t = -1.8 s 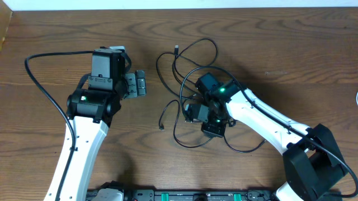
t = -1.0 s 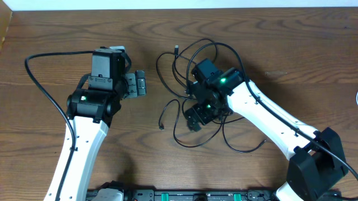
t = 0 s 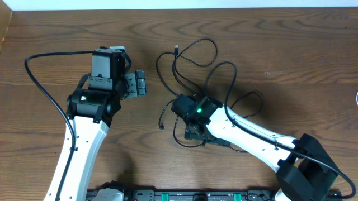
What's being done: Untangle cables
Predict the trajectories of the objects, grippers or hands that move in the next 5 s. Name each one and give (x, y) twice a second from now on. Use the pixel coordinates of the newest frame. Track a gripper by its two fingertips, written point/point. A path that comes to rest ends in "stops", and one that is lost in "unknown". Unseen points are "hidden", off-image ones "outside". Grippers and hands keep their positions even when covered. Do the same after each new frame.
short black cable: (211, 104) (211, 104) (211, 102) (222, 94) (231, 88) (231, 88) (230, 90) (228, 94) (225, 97) stops
long black cable: (199, 97) (197, 96) (197, 90) (207, 74) (215, 61) (219, 63) (223, 69) (230, 81) (235, 91) stops
robot's right gripper: (196, 134)/(223, 140) (206, 136)/(206, 136) (208, 97)/(208, 97) (252, 23)/(252, 23) outside (279, 7)/(279, 7) (282, 16)/(282, 16) (273, 53)/(276, 53) (260, 63)/(265, 61) (226, 82)/(253, 68) (220, 107)/(239, 89)

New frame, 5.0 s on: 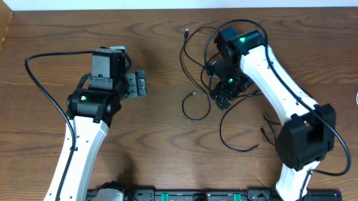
short black cable: (225, 97) (224, 99) (226, 100) (230, 73) (249, 13) (272, 68) (294, 23) (334, 67) (347, 77) (352, 78) (345, 89)
long black cable: (235, 91) (235, 91) (235, 90) (236, 85) (238, 82) stops
robot's right gripper: (220, 107)/(239, 89) (226, 110)/(228, 108) (234, 102)/(234, 102) (246, 42)/(246, 42) outside outside outside outside outside outside outside

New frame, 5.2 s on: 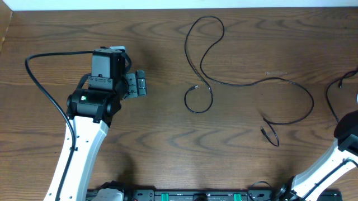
robot's right gripper: outside (357, 17)/outside (289, 29)/(316, 30) (229, 58)/(251, 52) (198, 85)/(217, 72) (198, 91)/(216, 77) (197, 91)/(216, 77) (198, 92)/(217, 78) (200, 91)/(215, 79) (205, 87)/(210, 84) (210, 88)/(210, 88)

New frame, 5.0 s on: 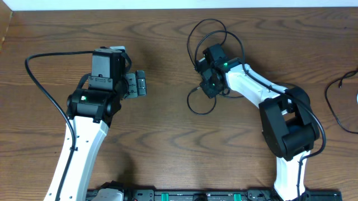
long black cable: (238, 85) (252, 78) (280, 88) (311, 112) (327, 124) (330, 126) stops
robot's right gripper: (210, 88)/(210, 88) (238, 34)/(238, 34) outside outside outside outside outside (352, 47)/outside (298, 60)/(322, 66) (302, 77)/(324, 94) (292, 93)/(315, 112)

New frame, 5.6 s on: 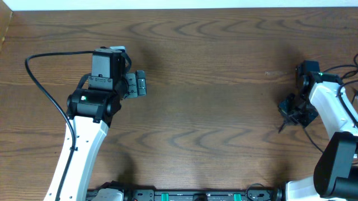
long black cable: (330, 128) (332, 120) (345, 107) (353, 109) (353, 112) (352, 114) stops
robot's right gripper: (289, 121)/(290, 122) (298, 95)/(298, 95) outside outside outside outside outside outside (324, 53)/(351, 66) (258, 52)/(286, 53) (247, 54)/(274, 53)

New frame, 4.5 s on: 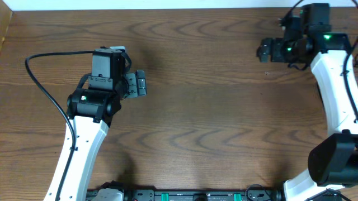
robot's left gripper: (110, 78)/(140, 77) (110, 78)/(140, 77) (110, 78)/(140, 77) (110, 78)/(140, 77) (110, 78)/(140, 77) (110, 78)/(140, 77) (110, 78)/(140, 77) (110, 78)/(140, 77) (109, 78)/(140, 77) (102, 77)/(134, 76) (102, 94)/(134, 93)
robot's right gripper: (258, 52)/(286, 53) (247, 54)/(274, 53) stops

